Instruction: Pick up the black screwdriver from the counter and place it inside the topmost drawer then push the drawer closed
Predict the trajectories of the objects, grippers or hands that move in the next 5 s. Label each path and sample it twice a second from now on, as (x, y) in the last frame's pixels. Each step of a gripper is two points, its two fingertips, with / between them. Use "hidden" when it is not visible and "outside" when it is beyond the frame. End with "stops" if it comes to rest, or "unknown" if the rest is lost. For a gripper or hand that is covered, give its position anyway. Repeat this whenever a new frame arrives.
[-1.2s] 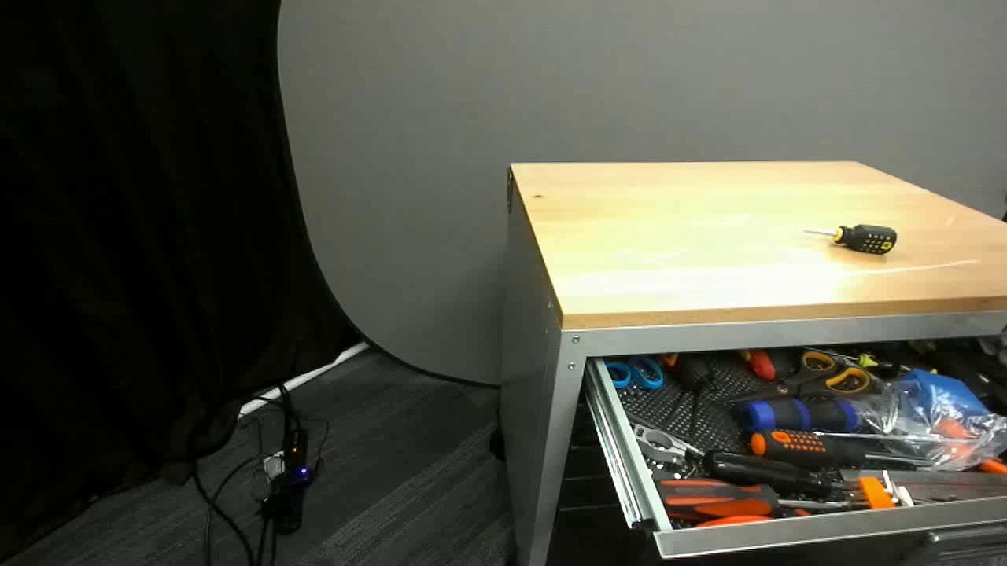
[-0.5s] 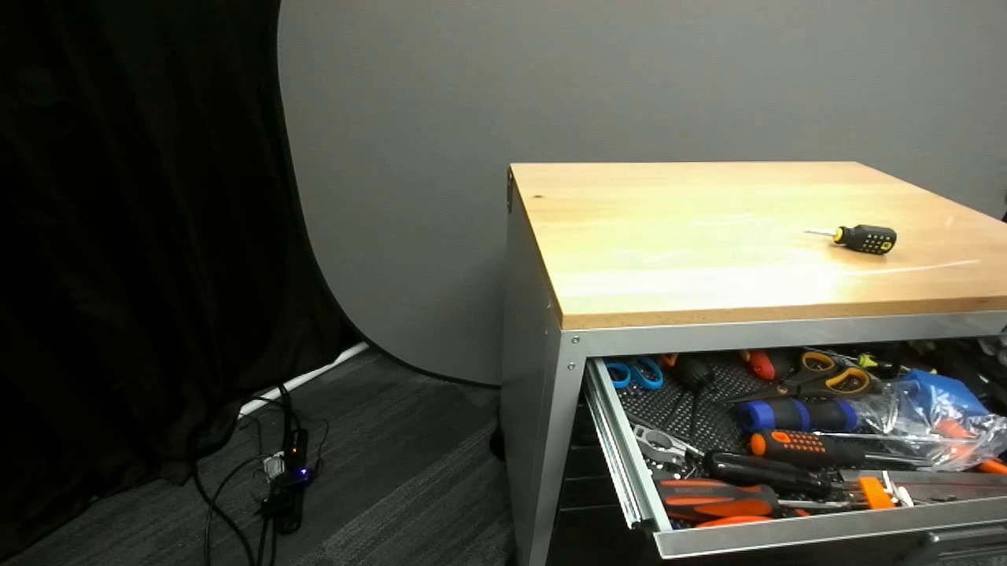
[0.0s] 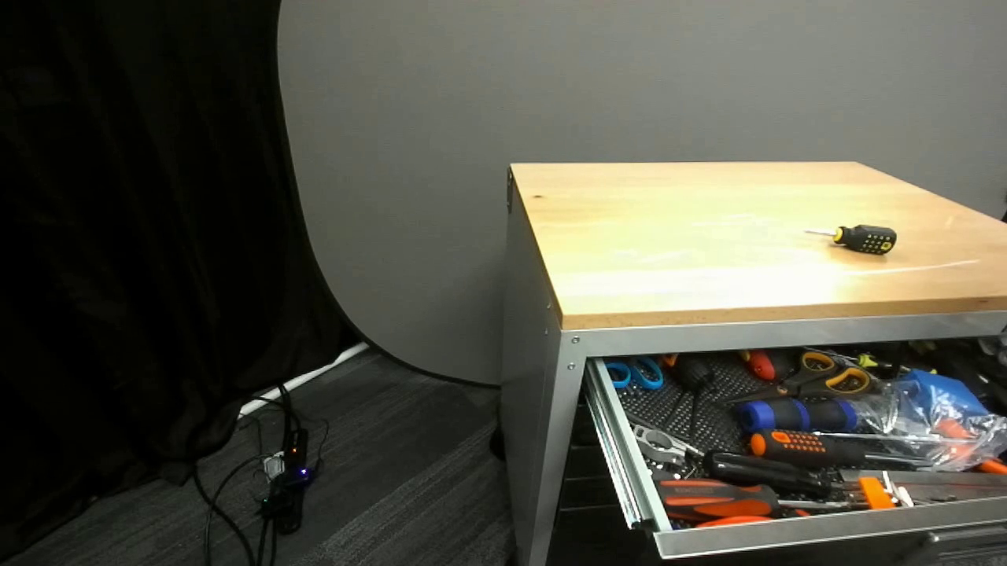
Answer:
gripper: outside outside outside outside/(997, 184) (990, 201)/(940, 211) (851, 217)/(803, 228) (816, 200)/(767, 211) (861, 222)/(813, 237) (873, 231)/(836, 244) (871, 223)/(830, 235) (860, 233)/(821, 246)

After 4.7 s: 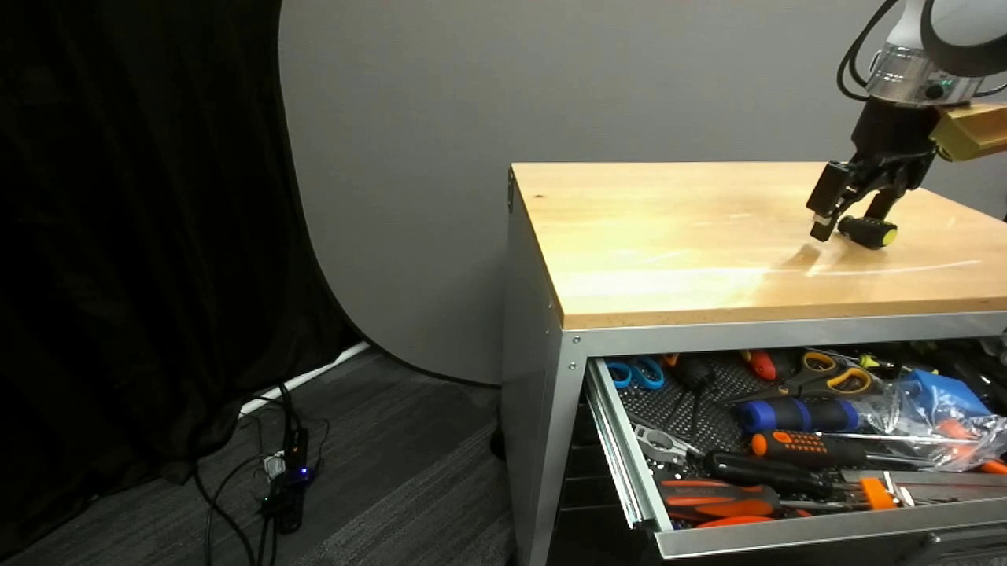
black and yellow stubby screwdriver: (864, 231) (887, 240) (911, 249) (944, 329) (977, 420) (910, 462) (903, 464) (893, 453) (875, 432) hidden hidden
metal tool drawer: (850, 456) (850, 456) (850, 456) (850, 456) (850, 456) (850, 456) (850, 456) (843, 446) (822, 411) (800, 371) (784, 343)
gripper: (868, 223)/(819, 240) (860, 235)/(832, 244) (907, 250)/(884, 256) outside outside outside outside outside outside (960, 403)/(959, 403) (888, 372)/(887, 372)

